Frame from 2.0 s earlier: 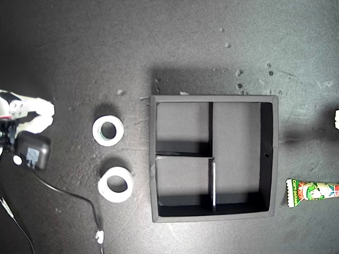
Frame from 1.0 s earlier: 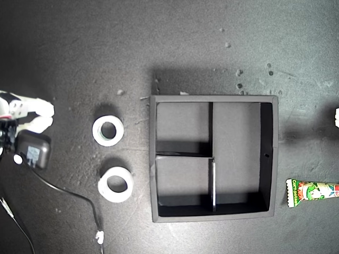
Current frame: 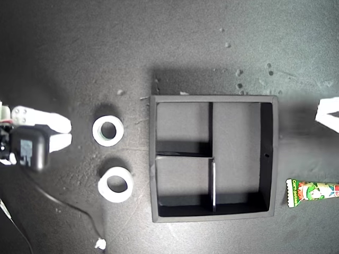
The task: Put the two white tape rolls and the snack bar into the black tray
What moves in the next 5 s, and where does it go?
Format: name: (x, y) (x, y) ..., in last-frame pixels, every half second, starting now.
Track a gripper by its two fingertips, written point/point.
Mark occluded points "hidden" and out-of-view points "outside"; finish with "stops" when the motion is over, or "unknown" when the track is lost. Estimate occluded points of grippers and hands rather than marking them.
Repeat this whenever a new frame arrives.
small white tape roll: (108, 131) (108, 131) (108, 131) (107, 129) (104, 126) (102, 123) (115, 162) (137, 195) (162, 195) (181, 187) (181, 193)
green wrapped snack bar: (336, 190) (336, 190) (336, 190) (337, 189) (337, 188) (338, 186) (338, 178) (332, 164) (310, 152) (283, 146) (269, 143)
robot's left gripper: (65, 134)/(65, 133) (85, 146)/(86, 137) (91, 153)/(95, 143) (100, 152)/(105, 141) (95, 134)/(96, 132) (99, 131)/(99, 130) (111, 175)/(111, 173) (129, 203)/(130, 201) (163, 199)/(164, 198) (171, 197)/(172, 196) (173, 211)/(173, 209)
robot's right gripper: (310, 117)/(310, 117) (325, 109)/(325, 109) outside (338, 204)/(337, 202) (338, 220)/(333, 197) (333, 202)/(327, 180) (338, 185)/(338, 182) (331, 173)/(330, 171) (295, 154)/(294, 153) (271, 148)/(270, 147) (260, 145)/(258, 144)

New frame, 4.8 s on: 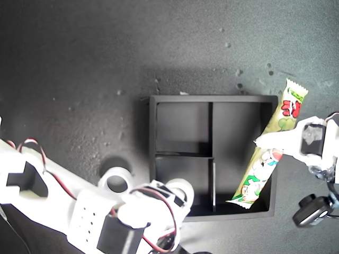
small white tape roll: (177, 195) (185, 192) (174, 197) stops
large white tape roll: (116, 184) (116, 184) (116, 184) (116, 184) (116, 184) (116, 184) (115, 183) (100, 173) (129, 157) (161, 141) (185, 126)
green wrapped snack bar: (269, 144) (268, 142) (266, 141) (248, 149) (242, 151) stops
robot's left gripper: (169, 205)/(170, 204) (174, 211)/(182, 200) (170, 211)/(181, 199) (129, 169)/(135, 154) (84, 181)/(87, 166) (110, 216)/(114, 203) (112, 203)/(116, 188) (102, 186)/(102, 185) (105, 179)/(105, 178) (157, 152)/(158, 150) (169, 141)/(170, 140)
robot's right gripper: (260, 147)/(259, 146) (260, 145)/(258, 144) (258, 144)/(257, 143) (246, 154)/(237, 150) (252, 160)/(233, 154) (282, 158)/(263, 144) (313, 194)/(299, 182) outside outside (331, 146)/(331, 146) (322, 152)/(322, 152)

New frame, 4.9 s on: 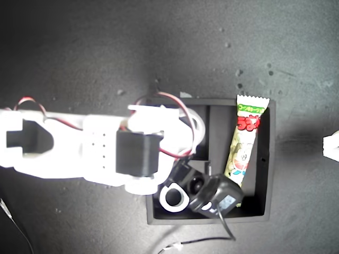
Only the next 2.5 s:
large white tape roll: (186, 128) (180, 122) stops
robot's left gripper: (171, 142)/(172, 140) (172, 159)/(180, 147) (123, 132)/(124, 130) (62, 115)/(62, 114) (46, 122)/(46, 122) (44, 122)/(44, 122)
robot's right gripper: (323, 152)/(323, 152) (320, 151)/(320, 151) (316, 144)/(316, 143) (323, 108)/(323, 108) (328, 103)/(328, 103) (334, 101)/(334, 101)

